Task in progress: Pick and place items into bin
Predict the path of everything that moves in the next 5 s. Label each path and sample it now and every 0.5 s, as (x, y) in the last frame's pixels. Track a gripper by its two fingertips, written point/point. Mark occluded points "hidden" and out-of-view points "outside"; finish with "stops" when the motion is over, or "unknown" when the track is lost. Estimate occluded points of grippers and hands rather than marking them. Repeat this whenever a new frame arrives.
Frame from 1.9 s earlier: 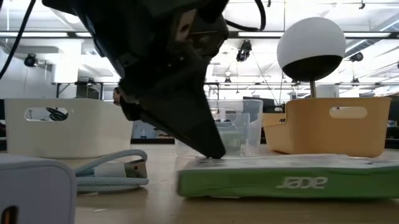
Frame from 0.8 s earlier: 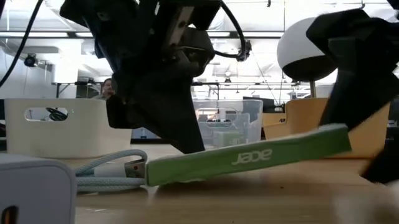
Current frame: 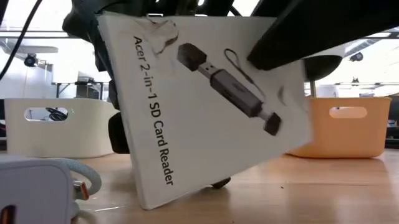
Acer card reader box: (209, 103) (274, 105) (326, 60) (321, 67) (327, 113) (337, 119) hidden hidden hidden hidden hidden
coiled light blue USB cable: (59, 187) (59, 187) (59, 187) (59, 187) (59, 187) (59, 187) (59, 187) (59, 187) (59, 187) (87, 169) (70, 84)
orange plastic bin: (328, 128) (328, 128) (328, 128) (328, 128) (330, 127) (336, 126) (342, 128) stops
robot's left gripper: (220, 169)/(220, 169) (239, 72)/(239, 72) outside outside outside outside (1, 61)/(1, 61) outside outside outside outside
robot's right gripper: (246, 67)/(233, 57) (334, 52)/(314, 57) (363, 1)/(364, 2) (315, 45)/(316, 45) (308, 108)/(312, 110) (331, 73)/(352, 79) (278, 56)/(279, 67) (46, 90)/(102, 110) outside/(58, 167) outside/(69, 202) (68, 136)/(71, 136)

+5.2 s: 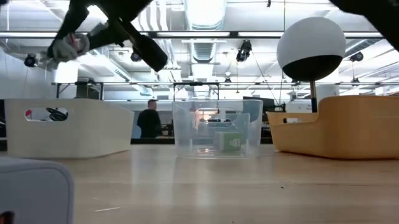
white USB charger: (27, 195) (27, 195) (27, 195) (27, 195) (27, 195) (31, 194) (45, 186) (36, 179) (36, 179) (52, 165) (129, 96)
robot's right gripper: (54, 64)/(56, 65) (76, 93)/(85, 101) (86, 42)/(107, 59) outside/(168, 18) outside outside/(56, 183) (73, 222)/(140, 191) (62, 182)/(102, 156) outside/(8, 127) outside/(8, 170) (26, 196)/(46, 182)

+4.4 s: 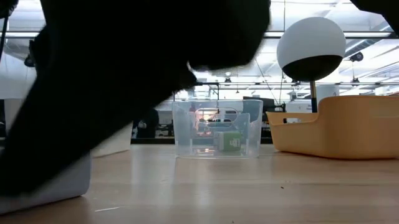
white USB charger: (36, 179) (114, 110) (191, 40) (227, 104) (232, 137) (233, 143) stops
robot's left gripper: outside outside outside outside outside outside outside outside (118, 24)/(118, 19) (108, 51)/(108, 47) (107, 61)/(106, 57)
robot's right gripper: outside/(3, 152) (25, 216)/(35, 190) (124, 44)/(155, 65) (211, 104)/(233, 104) (194, 87)/(221, 91) outside/(200, 2) (213, 36)/(224, 50) (274, 44)/(278, 55) (306, 34)/(307, 49) (316, 24)/(309, 43) (312, 54)/(307, 70)

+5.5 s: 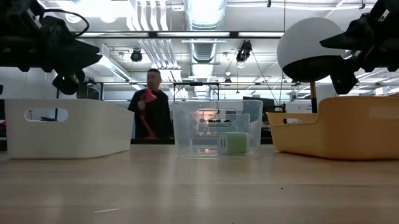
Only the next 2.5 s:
robot's left gripper: (101, 64)/(99, 59) (101, 72)/(100, 68) (103, 57)/(102, 53) (104, 62)/(103, 57) (105, 68)/(104, 64) (106, 74)/(105, 70)
robot's right gripper: (318, 46)/(309, 63) (316, 54)/(309, 71) (317, 50)/(309, 67) stops

